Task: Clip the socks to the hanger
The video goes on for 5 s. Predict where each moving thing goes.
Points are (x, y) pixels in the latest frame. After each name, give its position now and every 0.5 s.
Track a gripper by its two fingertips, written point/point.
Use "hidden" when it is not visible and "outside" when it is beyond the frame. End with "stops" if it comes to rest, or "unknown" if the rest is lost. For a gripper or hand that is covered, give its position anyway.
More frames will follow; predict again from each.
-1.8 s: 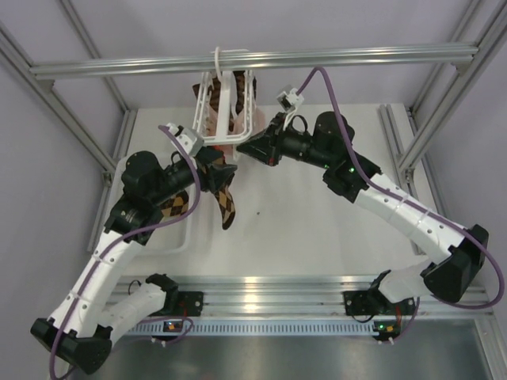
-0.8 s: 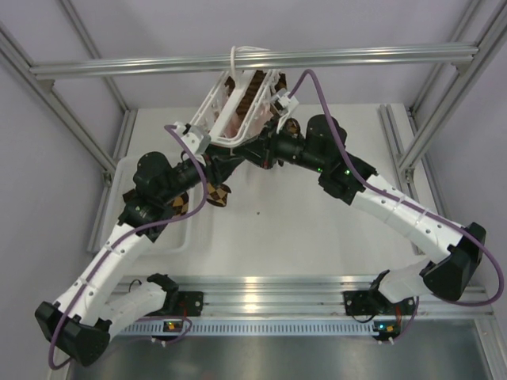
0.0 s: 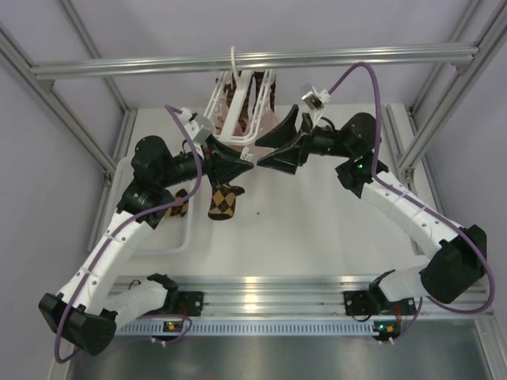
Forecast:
white clip hanger: (240, 101) (244, 99) (248, 98) (251, 98) (246, 100) (242, 98) (248, 95) (255, 94) (260, 93) (258, 94) (264, 94)
brown argyle sock: (221, 188) (216, 184) (220, 184) (222, 185) (214, 184) (220, 182) (211, 176) (217, 173) (212, 168) (218, 175) (219, 163)
robot's left gripper: (251, 158)/(253, 164) (253, 160)/(255, 166) (254, 161)/(256, 166) (254, 161)/(256, 166) (244, 163)/(250, 175) (230, 154)/(240, 171) (242, 151)/(253, 168) (241, 145)/(253, 158) (246, 148)/(250, 153) (246, 147)/(251, 152) (236, 145)/(248, 157)
robot's right gripper: (257, 161)/(255, 143) (253, 165)/(250, 144) (249, 163)/(246, 148) (247, 156)/(246, 151) (246, 154)/(245, 149) (245, 149)/(245, 146) (243, 150)/(244, 147) (244, 149)/(245, 146) (243, 145)/(245, 143) stops

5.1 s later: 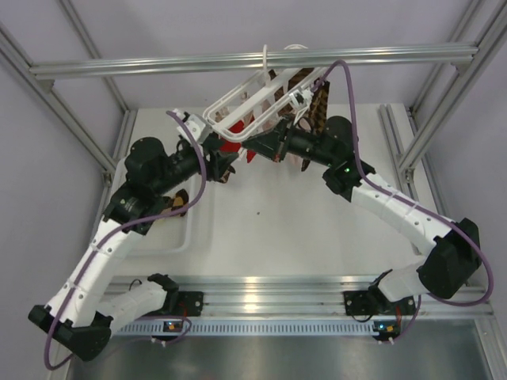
brown argyle sock: (158, 204) (158, 204) (158, 204) (158, 204) (158, 204) (160, 201) (164, 192) (170, 197) stops
robot's left gripper: (224, 141)/(237, 153) (153, 159)/(168, 162) (127, 189)/(140, 185) (128, 192)/(141, 187) (131, 199)/(142, 195) (143, 194)/(143, 194) (154, 172)/(154, 172) (175, 198)/(175, 198) (171, 198)/(182, 201) (177, 202)/(181, 203) (176, 193)/(176, 193)

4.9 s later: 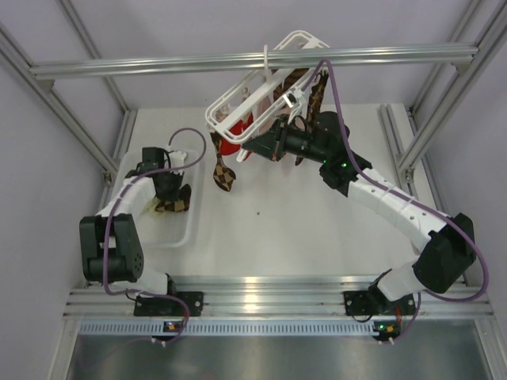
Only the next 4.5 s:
brown argyle sock: (223, 166) (222, 166) (220, 163) (221, 160) (224, 164) (225, 165) (223, 163) (219, 158) (218, 150) (218, 149)
brown argyle sock: (173, 199) (177, 190) (192, 187) (217, 190) (223, 182) (225, 183) (221, 178) (213, 170) (218, 167) (217, 165)
robot's left gripper: (177, 198)/(177, 198) (178, 179)/(178, 179) (189, 168)/(189, 168) (222, 176)/(222, 176) (226, 167)/(226, 167) (230, 162)/(230, 162) (227, 159)/(227, 159) (209, 155)/(212, 157) (159, 168)/(188, 171) (147, 199)/(176, 199)
robot's right gripper: (244, 144)/(245, 143) (244, 143)/(244, 143) (243, 142)/(244, 141) (243, 141)/(244, 141) (244, 141)/(244, 141) (244, 142)/(245, 142) (241, 145)/(249, 140) (253, 160)/(270, 144) (291, 176)/(314, 160) (324, 184)/(351, 176)

